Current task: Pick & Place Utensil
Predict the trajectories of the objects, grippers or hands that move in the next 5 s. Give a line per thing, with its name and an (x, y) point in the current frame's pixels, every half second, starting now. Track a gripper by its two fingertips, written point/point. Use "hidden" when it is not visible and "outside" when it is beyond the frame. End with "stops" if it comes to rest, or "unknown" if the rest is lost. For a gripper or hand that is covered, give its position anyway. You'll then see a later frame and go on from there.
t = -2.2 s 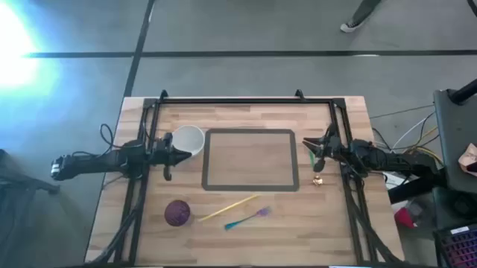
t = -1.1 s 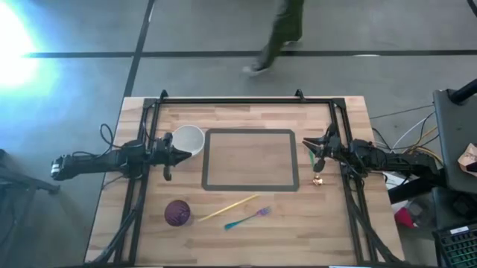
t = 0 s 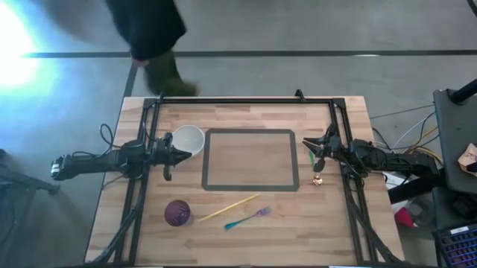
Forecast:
robot's left gripper: (192, 157)/(192, 157) (192, 157)/(192, 157) (192, 157)/(192, 157) (192, 157)/(192, 157) (192, 156)/(192, 156) (189, 140)/(191, 147) (181, 123)/(185, 130) (178, 118)/(183, 123) (166, 115)/(173, 119) (166, 127)/(173, 130) (165, 133)/(173, 135)

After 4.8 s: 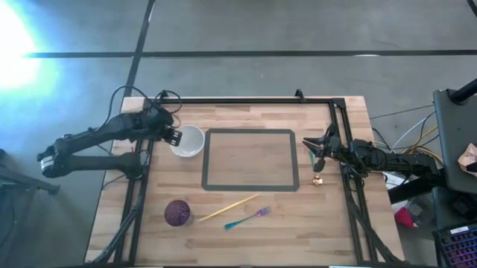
white bowl: (187, 141) (187, 141) (187, 141) (187, 141) (188, 141) (189, 148) (192, 147) (204, 141) (218, 129) (230, 126) (238, 134)
robot's left gripper: (165, 130)/(173, 133) (168, 137)/(175, 140) (168, 137)/(175, 140) (170, 138)/(177, 141) (172, 141)/(179, 145) (177, 143)/(177, 143) (182, 138)/(182, 138) (196, 131)/(196, 131) (209, 117)/(209, 117) (223, 114)/(223, 114) (231, 124)/(231, 124)

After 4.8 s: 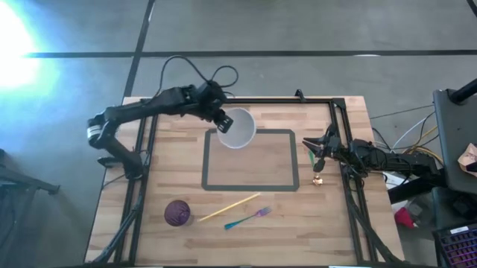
white bowl: (236, 128) (241, 144) (243, 153) (247, 157) stops
robot's left gripper: (227, 118)/(227, 118) (232, 134)/(232, 134) (233, 143)/(233, 143) (237, 146)/(237, 146) (236, 145)/(237, 146) (238, 143)/(241, 146) (237, 135)/(242, 141) (241, 124)/(244, 131) (234, 120)/(237, 129) (224, 130)/(225, 139) (213, 140)/(214, 149)
robot's right gripper: (303, 141)/(303, 139) (303, 141)/(303, 139) (303, 141)/(303, 139) (303, 141)/(303, 139) (303, 141)/(303, 139) (303, 141)/(303, 139) (303, 141)/(303, 139) (303, 141)/(303, 139) (303, 141)/(303, 139) (303, 141)/(303, 139) (310, 133)/(310, 132)

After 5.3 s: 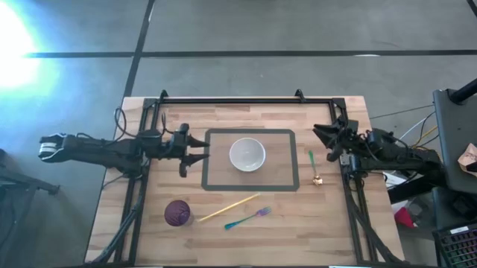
robot's right gripper: (313, 129)/(314, 125) (311, 124)/(314, 119) (312, 148)/(316, 145) (311, 159)/(317, 157) (314, 165)/(319, 163) (314, 168)/(320, 165) (313, 170)/(319, 167) (311, 172)/(317, 169) (313, 172)/(314, 171) (313, 170)/(314, 170) (308, 172)/(308, 172)

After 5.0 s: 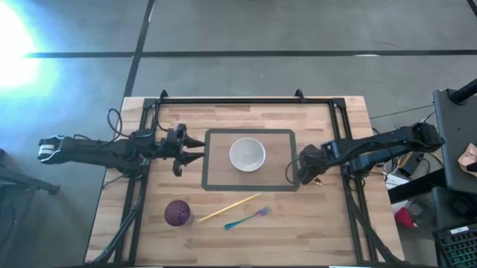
green-handled copper spoon: (308, 170) (306, 165) (299, 153) (288, 144) (276, 140) (261, 147) (253, 150) (249, 149) stops
robot's left gripper: (206, 144)/(205, 153) (213, 143)/(213, 151) (222, 144)/(223, 153) (230, 145)/(231, 153) (234, 145)/(235, 153) (235, 141)/(236, 149) (235, 139)/(236, 149) (235, 139)/(236, 148) (235, 137)/(237, 146) (245, 135)/(247, 144) (243, 137)/(244, 140)
robot's right gripper: (308, 172)/(308, 172) (304, 166)/(304, 166) (297, 155)/(298, 155) (286, 145)/(287, 144) (272, 139)/(272, 138) (258, 145)/(258, 145) (249, 144)/(249, 144) (242, 144)/(242, 144) stops

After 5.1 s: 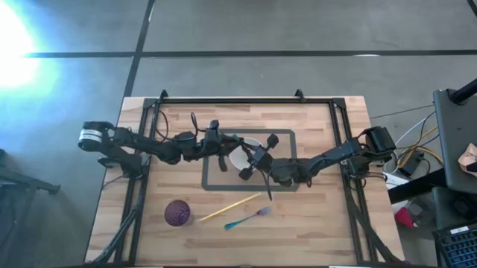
green-handled copper spoon: (247, 147) (244, 147) (242, 146) (243, 153) (245, 157) (245, 158) (245, 158) (245, 158) (245, 159) (254, 154) (268, 147)
robot's left gripper: (243, 138)/(244, 139) (244, 140)/(244, 140) (244, 140)/(244, 141) (245, 151)/(245, 151) (246, 155)/(246, 155) (246, 156)/(246, 156) (246, 156)/(246, 156) (246, 156)/(246, 156) (246, 155)/(246, 156) (246, 150)/(246, 157) (243, 147)/(243, 156)
robot's right gripper: (241, 143)/(241, 143) (241, 143)/(242, 143) (245, 145)/(249, 139) (248, 158)/(251, 148) (241, 158)/(243, 148) (238, 155)/(240, 147) (237, 151)/(238, 148) (237, 150)/(237, 150) (238, 150)/(238, 150) (242, 148)/(242, 148) (259, 138)/(259, 138)

